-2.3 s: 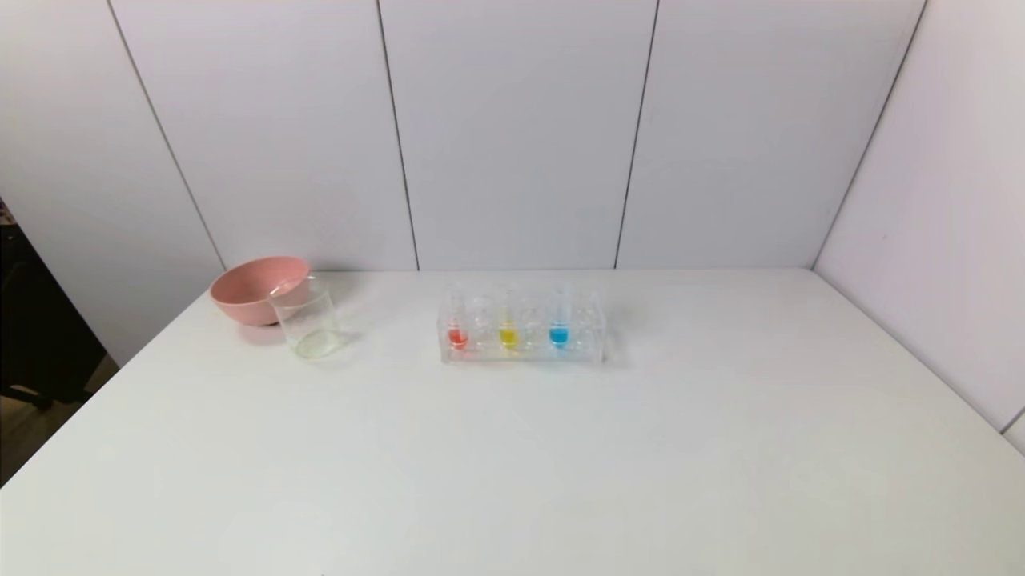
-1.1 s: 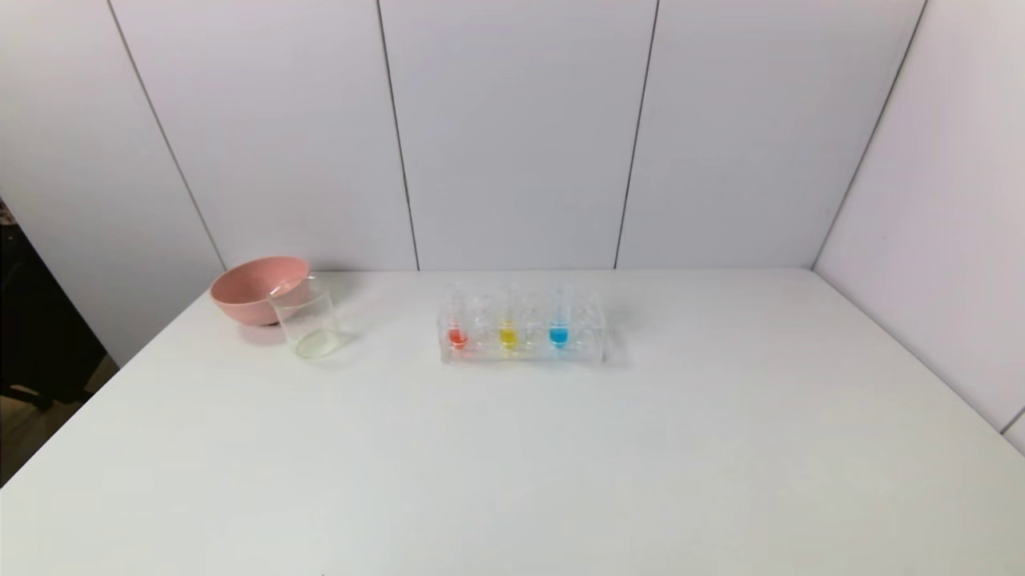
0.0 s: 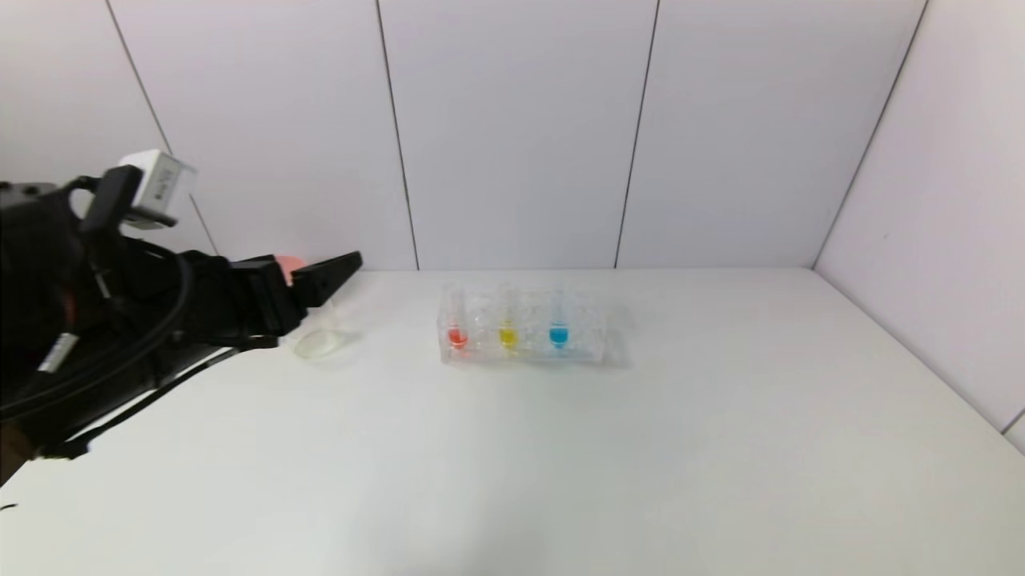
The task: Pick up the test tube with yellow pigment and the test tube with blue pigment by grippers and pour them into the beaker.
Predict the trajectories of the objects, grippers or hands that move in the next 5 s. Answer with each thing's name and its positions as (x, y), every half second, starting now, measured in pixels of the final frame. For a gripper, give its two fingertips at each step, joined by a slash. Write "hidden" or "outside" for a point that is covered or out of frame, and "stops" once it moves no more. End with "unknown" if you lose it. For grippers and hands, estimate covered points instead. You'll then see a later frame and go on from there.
test tube with yellow pigment: (508, 317) (508, 317) (508, 317) (508, 317) (508, 317) (507, 316) (506, 315) (508, 315) (505, 305) (503, 289) (503, 271)
robot's left gripper: (271, 254)/(352, 249) (412, 282)/(487, 284) (449, 300)/(520, 305) (461, 298)/(530, 300) (465, 298)/(531, 300) (464, 297)/(528, 298) (482, 293)/(512, 294) (491, 293)/(505, 294) (490, 288)/(505, 288) (492, 268)/(508, 269) (496, 248)/(512, 248)

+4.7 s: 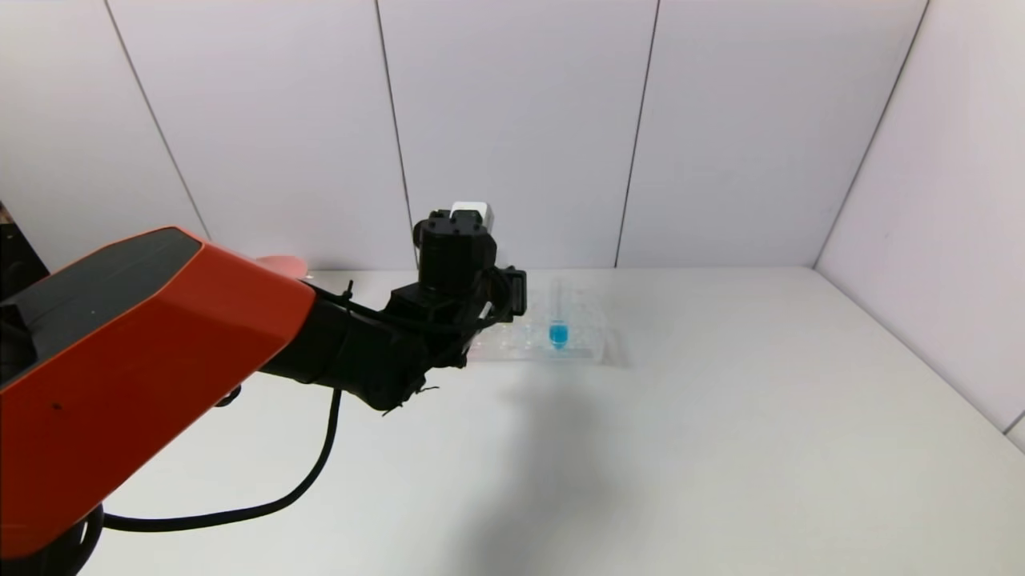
test tube with yellow pigment: (503, 283) (503, 265) (440, 209) (251, 198) (131, 210) (132, 219) (156, 218) (176, 230) (196, 242) (213, 252) (222, 256)
robot's left gripper: (494, 261)/(510, 261) (495, 241)/(512, 241) (433, 185)/(452, 184) (225, 167)/(245, 164) (102, 187)/(122, 183) (103, 197)/(123, 193) (144, 195)/(160, 193) (196, 212)/(209, 215) (203, 220)/(211, 230) (218, 236)/(220, 250) (229, 241)/(231, 255)

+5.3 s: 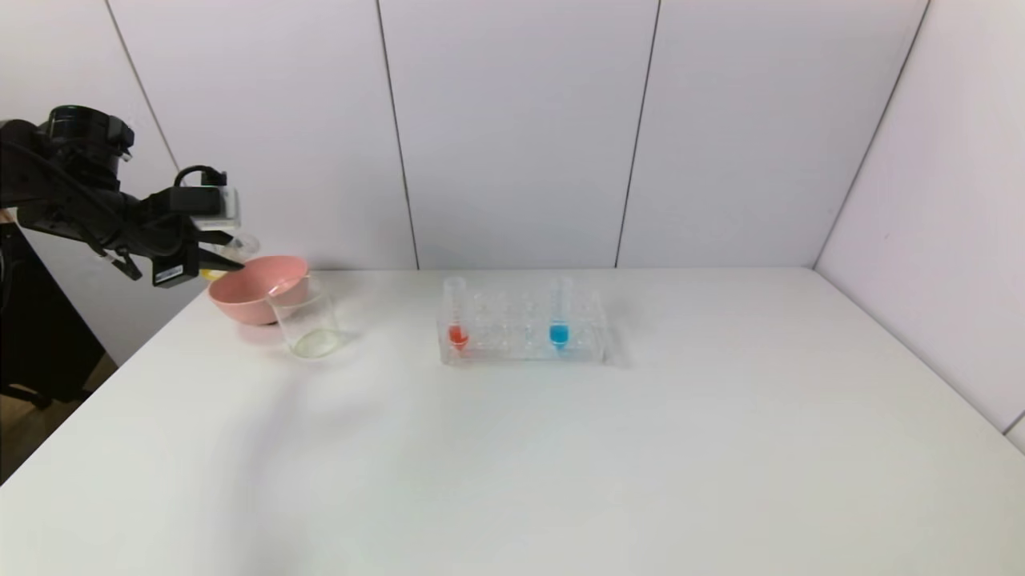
test tube with yellow pigment: (227, 258) (230, 258) (233, 257) (237, 256) (241, 257) (244, 259) (247, 260) stops

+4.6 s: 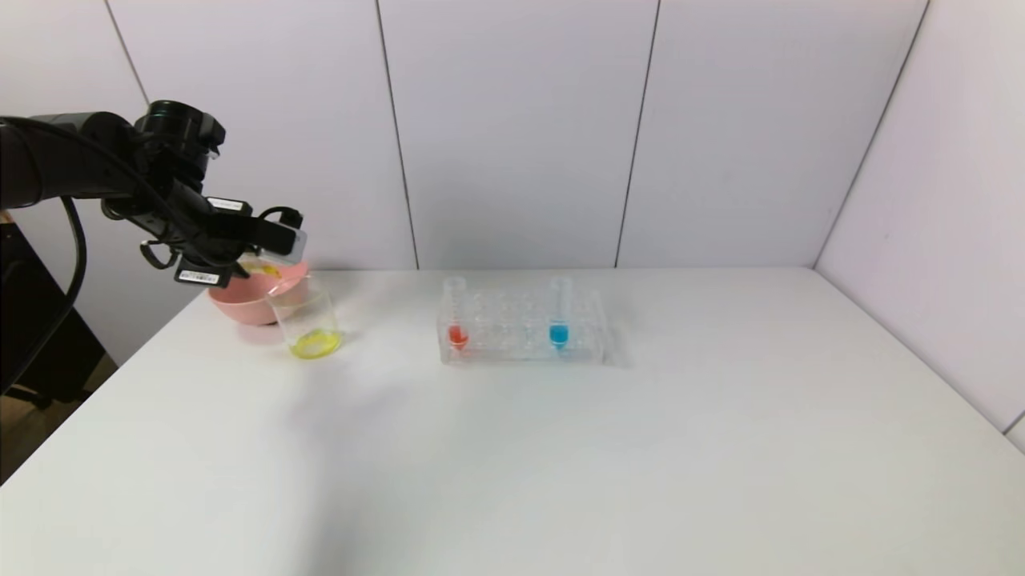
test tube with yellow pigment: (251, 262) (253, 262) (253, 262) (253, 261) (253, 261) (253, 259) (252, 251) (209, 236) (217, 212) (222, 220) (238, 239)
robot's left gripper: (246, 247)/(242, 262) (246, 248)/(242, 262) (246, 247)/(242, 261) (245, 245)/(240, 260) (245, 244)/(240, 258) (244, 244)/(239, 258) (245, 238)/(241, 253) (214, 212)/(224, 224) (200, 192)/(217, 195) (204, 203)/(220, 202) (221, 224)/(235, 222)

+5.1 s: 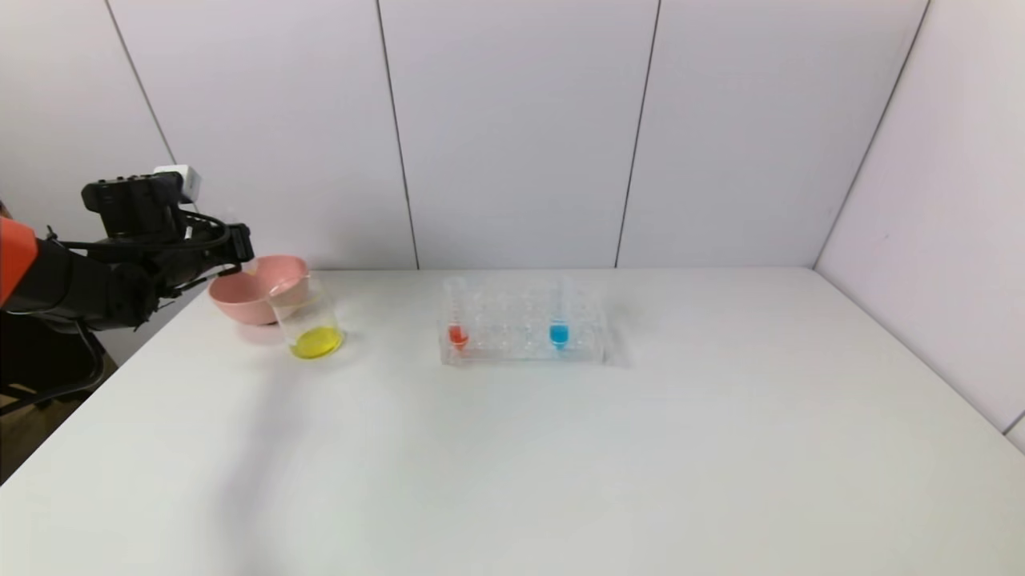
test tube with yellow pigment: (240, 242) (247, 260) (254, 278) (261, 294) (261, 294) hidden (261, 294) hidden hidden hidden (261, 294)
robot's left gripper: (223, 226)/(238, 224) (223, 232)/(252, 229) (195, 228)/(261, 220) (158, 204)/(237, 194) (212, 175)/(294, 160) (334, 234)/(421, 229) (428, 253)/(514, 256) (498, 268)/(578, 274) (527, 277)/(599, 285) (525, 277)/(592, 285) (532, 279)/(583, 285)

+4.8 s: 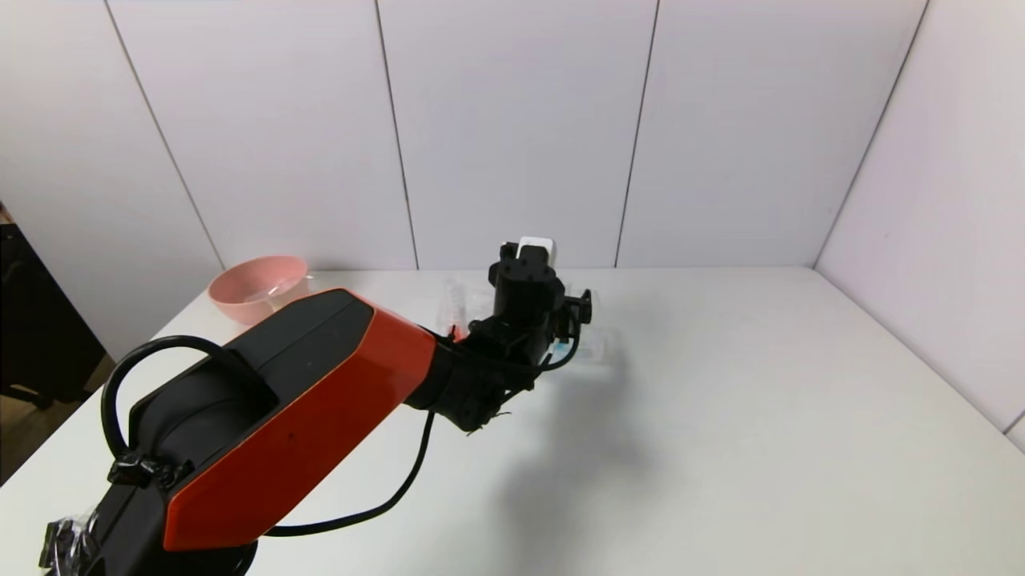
test tube with blue pigment: (559, 315) (561, 312) (562, 309) hidden hidden (504, 222) (356, 201) (227, 216) (203, 226) (205, 223) (211, 243)
robot's left gripper: (526, 278)/(589, 285) (548, 282)/(568, 284) (548, 279)/(564, 281) (546, 257)/(562, 258) (551, 233)/(568, 234) (519, 187)/(539, 189) (333, 156)/(354, 156) (201, 174)/(222, 173) (186, 194)/(204, 194) (208, 187)/(223, 194) (223, 224)/(231, 235)

